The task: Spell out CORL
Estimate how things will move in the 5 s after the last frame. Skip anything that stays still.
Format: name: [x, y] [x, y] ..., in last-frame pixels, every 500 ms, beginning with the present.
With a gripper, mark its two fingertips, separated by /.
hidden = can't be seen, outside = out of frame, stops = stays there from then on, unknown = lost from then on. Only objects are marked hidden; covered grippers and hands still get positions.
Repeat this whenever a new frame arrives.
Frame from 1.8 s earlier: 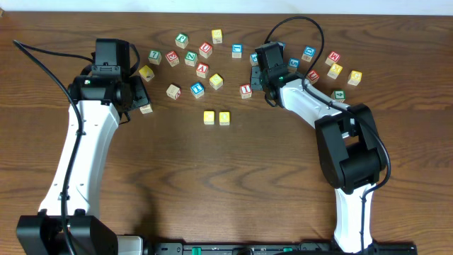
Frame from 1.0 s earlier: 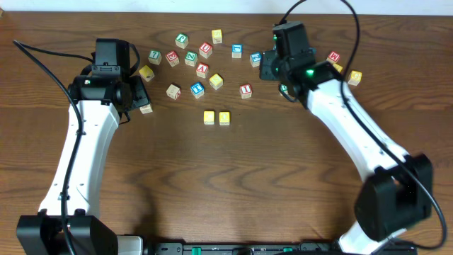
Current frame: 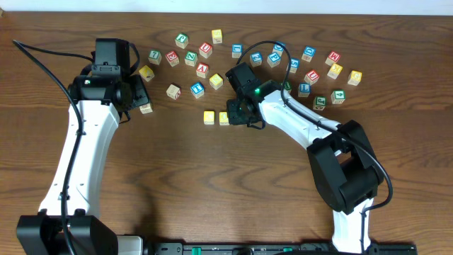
robot's right gripper: [235, 116]/[240, 116] [234, 117]/[241, 117] [231, 120]/[244, 119] [233, 110]/[249, 109] [285, 68]/[304, 72] [307, 67]/[325, 72] [303, 76]/[319, 80] [302, 78]/[317, 81] [301, 81]/[313, 82] [300, 86]/[310, 87] [302, 90]/[308, 90]

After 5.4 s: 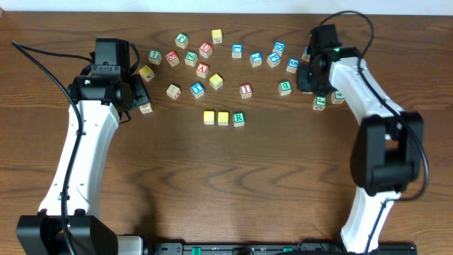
green R block: [239, 119] [239, 119] [239, 119] [239, 119] [238, 119] [237, 119] [237, 119] [237, 119] [233, 119] [229, 119] [229, 119]
blue L block: [306, 86] hidden hidden hidden hidden [254, 120] [253, 121] [249, 121] [244, 120] [239, 120] [239, 120]
robot's left gripper: [114, 100]/[137, 92] [114, 100]/[137, 92] [114, 100]/[137, 92] [114, 100]/[137, 92] [114, 100]/[137, 92] [115, 100]/[138, 93] [136, 104]/[157, 99] [149, 106]/[169, 102] [153, 107]/[172, 103] [154, 107]/[173, 103] [150, 103]/[168, 101]
robot's right gripper: [305, 83]/[311, 84] [266, 92]/[272, 92] [249, 113]/[255, 113] [249, 115]/[256, 115] [246, 116]/[259, 116] [245, 113]/[260, 113] [262, 109]/[274, 111] [259, 121]/[269, 123] [248, 117]/[258, 119] [246, 116]/[256, 118] [239, 87]/[251, 88]

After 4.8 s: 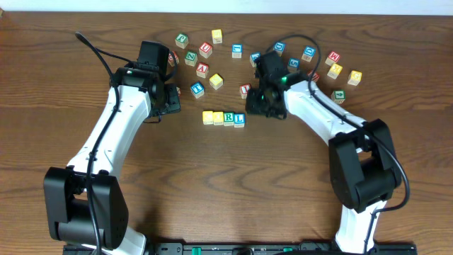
yellow C block: [208, 118] [208, 118] [208, 118] [208, 118] [208, 118] [208, 118] [208, 119] [208, 120] [208, 120] [209, 120] [217, 120]
robot's left gripper: [155, 107]/[172, 104] [122, 88]/[141, 83] [118, 93]/[138, 88] [119, 94]/[138, 89] [103, 96]/[122, 89] [99, 99]/[117, 91] stops
robot's right gripper: [246, 107]/[259, 108] [222, 82]/[231, 82] [213, 98]/[221, 97] [207, 99]/[214, 97] [195, 99]/[202, 97] [190, 106]/[198, 106] [191, 107]/[199, 107] [185, 100]/[193, 100] [182, 115]/[191, 114] [189, 115]/[198, 114] [199, 114]/[206, 113]

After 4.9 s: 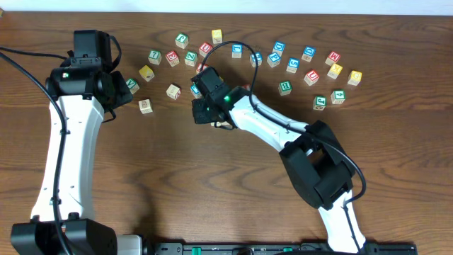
robot's right gripper: [198, 114]/[205, 113] [202, 119]/[210, 118] [202, 98]/[212, 97] [227, 104]/[236, 103] [231, 107]/[237, 107] [232, 111]/[238, 110] [232, 108]/[241, 108] [247, 102]/[252, 102] [237, 102]/[241, 102] [221, 102]/[221, 102] [219, 104]/[219, 104]

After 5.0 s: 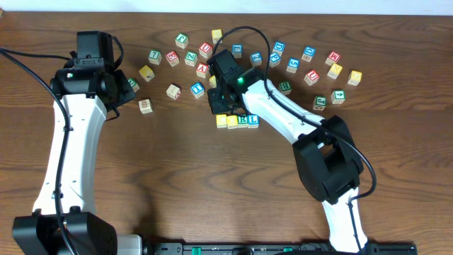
robot's right gripper: [219, 104]/[219, 104] [218, 110]/[218, 110] [219, 111]/[219, 111] [219, 112]/[219, 112] [220, 107]/[220, 107] [262, 97]/[262, 97] [272, 122]/[272, 122] [260, 130]/[260, 130] [256, 129]/[256, 129] [256, 127]/[256, 127] [255, 125]/[255, 125]

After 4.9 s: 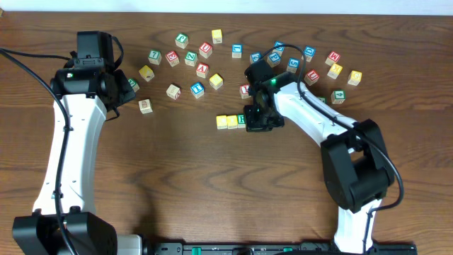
robot's left gripper: [103, 100]/[121, 92] [103, 100]/[121, 92] [103, 100]/[121, 92] [103, 100]/[121, 92] [103, 100]/[121, 92] [103, 100]/[121, 92] [103, 100]/[121, 92] [101, 94]/[120, 87] [92, 97]/[129, 84] stops
robot's right gripper: [254, 128]/[254, 128] [267, 107]/[267, 107] [265, 115]/[265, 115] [262, 118]/[262, 118] [258, 120]/[258, 120] [254, 122]/[254, 122] [255, 122]/[255, 122] [268, 95]/[278, 94] [274, 80]/[303, 78] [287, 75]/[326, 72] [294, 78]/[335, 75]

